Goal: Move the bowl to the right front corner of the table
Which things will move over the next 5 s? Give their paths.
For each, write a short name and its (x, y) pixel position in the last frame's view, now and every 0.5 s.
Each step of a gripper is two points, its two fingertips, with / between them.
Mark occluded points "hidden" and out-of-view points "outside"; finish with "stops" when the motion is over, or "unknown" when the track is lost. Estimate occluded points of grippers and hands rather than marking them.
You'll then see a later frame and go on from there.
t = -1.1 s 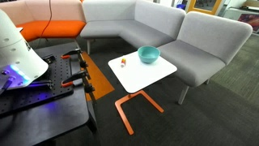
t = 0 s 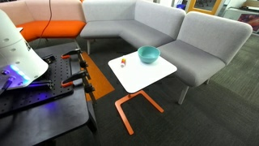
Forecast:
teal bowl: (149, 54) (149, 54) (149, 54) (149, 54) (149, 54) (147, 54) (145, 53) (148, 53) (144, 58) (139, 62) (137, 66)
gripper: outside outside (134, 38)/(134, 30) (140, 49)/(141, 41) (140, 57)/(142, 50) (140, 60)/(141, 57) (142, 59)/(143, 58) (144, 59)/(144, 59) (133, 66)/(133, 65) (127, 69)/(127, 68) (125, 72)/(125, 72)

